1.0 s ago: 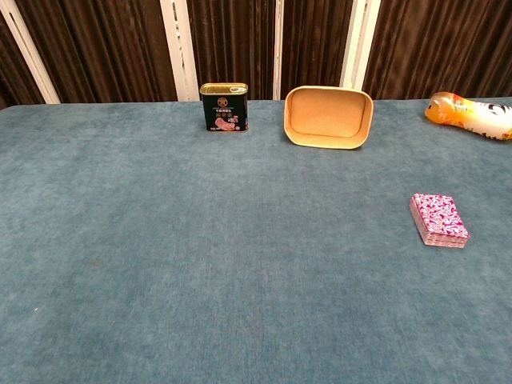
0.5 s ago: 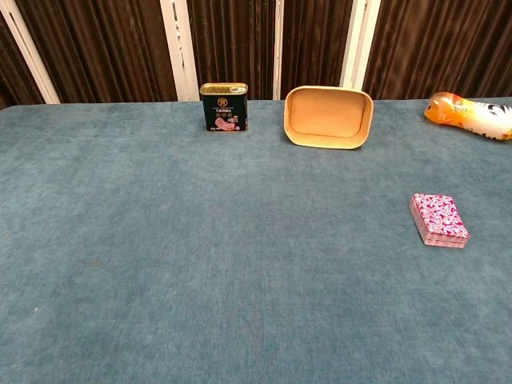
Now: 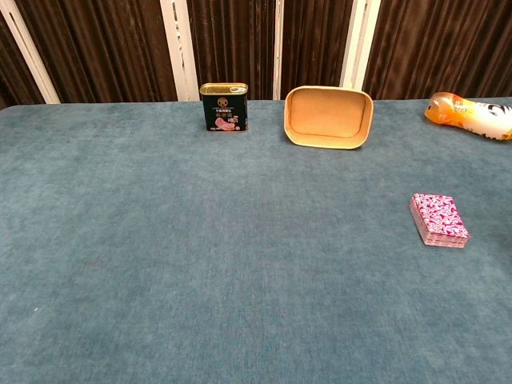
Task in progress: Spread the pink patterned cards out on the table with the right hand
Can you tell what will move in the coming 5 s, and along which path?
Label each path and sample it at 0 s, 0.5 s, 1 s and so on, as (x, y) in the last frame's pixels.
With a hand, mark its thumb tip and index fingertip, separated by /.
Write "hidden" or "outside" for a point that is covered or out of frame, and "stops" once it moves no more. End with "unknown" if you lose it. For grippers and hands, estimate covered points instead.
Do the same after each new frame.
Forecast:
pink patterned card stack: (440, 218) (440, 218) (440, 218) (440, 218) (440, 218) (440, 218) (442, 220) (446, 214) (470, 205) (506, 203) (500, 214)
pink patterned card stack: (438, 222) (438, 222) (438, 222) (438, 222) (438, 222) (438, 222) (439, 223) (443, 218) (467, 209) (503, 207) (497, 218)
five-fingered robot hand: outside (499, 215)/(457, 137) (459, 223)/(422, 154) (450, 240)/(415, 175) (445, 242)/(413, 179) (439, 244)/(410, 183) (436, 245)/(414, 195) (440, 238)/(418, 192) (465, 228)/(443, 183) (505, 227)/(484, 182) (496, 240)/(470, 181)

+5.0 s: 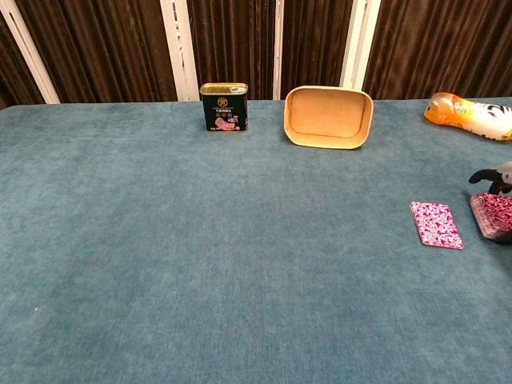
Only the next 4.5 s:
pink patterned card stack: (500, 214) (499, 218) (499, 218) (499, 218) (497, 217) (475, 190) (390, 178) (346, 202) (350, 213) (349, 220)
five-fingered robot hand: (496, 240)/(470, 181) (500, 242)/(470, 181) (509, 242)/(480, 182) (510, 244)/(482, 189) (505, 241)/(486, 194) (484, 214)/(465, 166) (403, 202)/(382, 155) (355, 225)/(334, 173) (365, 235)/(338, 171) (375, 238)/(344, 168)

